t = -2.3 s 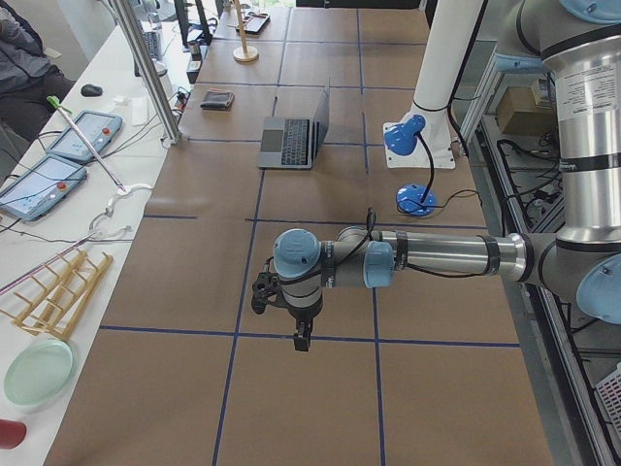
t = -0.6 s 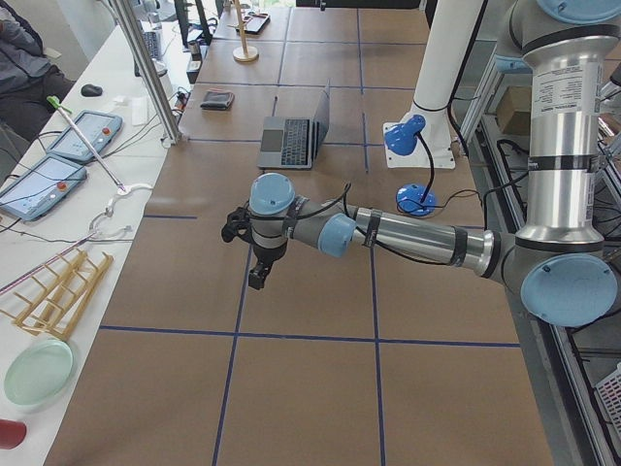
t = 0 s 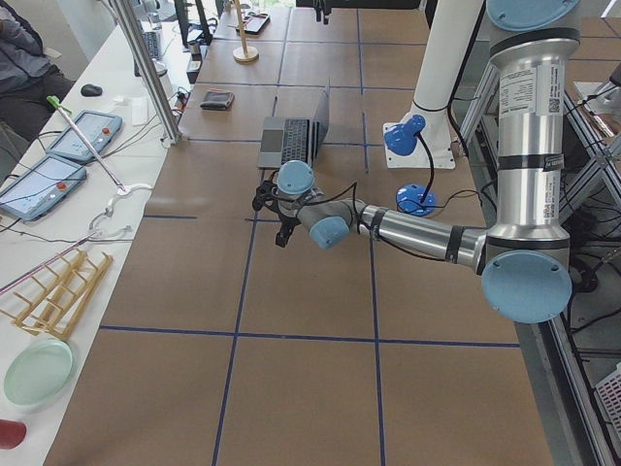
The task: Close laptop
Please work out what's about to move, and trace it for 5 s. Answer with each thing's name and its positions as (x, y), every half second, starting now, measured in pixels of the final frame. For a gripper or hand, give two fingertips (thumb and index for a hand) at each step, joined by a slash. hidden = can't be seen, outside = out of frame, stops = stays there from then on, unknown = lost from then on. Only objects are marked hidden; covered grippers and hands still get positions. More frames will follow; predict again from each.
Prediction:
robot's left gripper: (284, 243)/(296, 219) (301, 219)/(311, 195) (320, 193)/(327, 169) (337, 180)/(342, 160) (344, 155)/(345, 154) (344, 141)/(344, 141) (344, 133)/(344, 133) (339, 131)/(339, 131) (332, 132)/(332, 132) (328, 130)/(328, 129) (322, 128)/(322, 128)
robot's right gripper: (325, 26)/(318, 24) (331, 49)/(325, 48) (341, 67)/(337, 68) (352, 82)/(349, 83) (352, 90)/(352, 90) (346, 92)/(346, 92) (336, 87)/(336, 87) (332, 85)/(332, 85) (332, 85)/(332, 85) (328, 85)/(328, 85) (324, 87)/(324, 87)

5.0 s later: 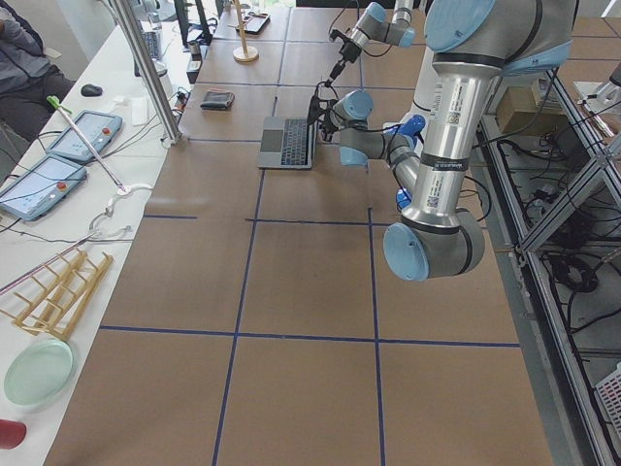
hand on the left: outside outside outside outside outside outside outside outside outside (35, 83)/(40, 88) (45, 93)/(49, 100)
hand on the right: outside outside outside outside outside outside outside outside outside (56, 37)/(61, 43) (74, 45)/(80, 46)
robot's left gripper: (322, 128)/(322, 128) (316, 128)/(316, 127) (308, 131)/(308, 131) (301, 134)/(301, 134) (294, 135)/(294, 135) (285, 141)/(285, 141) (278, 153)/(278, 153) (276, 158)/(276, 158) (277, 164)/(277, 156) (283, 175)/(285, 156) (286, 184)/(293, 167)
robot's right gripper: (324, 87)/(324, 87) (319, 85)/(319, 85) (309, 90)/(309, 90) (300, 92)/(300, 92) (293, 97)/(293, 97) (288, 102)/(288, 102) (281, 112)/(281, 112) (280, 117)/(280, 117) (281, 117)/(285, 112) (284, 109)/(288, 100) (294, 80)/(295, 69)

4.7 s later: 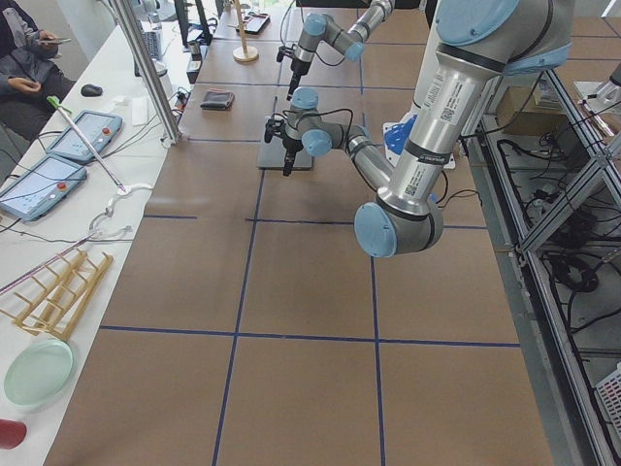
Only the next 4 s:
hand on the left: (35, 83)/(40, 88) (50, 98)/(54, 106) outside outside outside outside outside outside outside
hand on the right: (56, 37)/(61, 43) (84, 49)/(89, 48) (100, 53)/(107, 51) (109, 57)/(117, 54) (93, 62)/(100, 62) (77, 66)/(84, 71) (71, 71)/(78, 75) (72, 76)/(78, 77) (73, 81)/(78, 80)
robot's left gripper: (286, 176)/(289, 158) (283, 196)/(291, 178) (267, 258)/(281, 234) (292, 334)/(301, 301) (320, 358)/(324, 322) (320, 362)/(323, 326) (316, 356)/(321, 321) stops
robot's right gripper: (287, 101)/(290, 91) (296, 69)/(295, 58) (303, 31)/(299, 21) (318, 9)/(315, 2) (322, 10)/(321, 3) stops

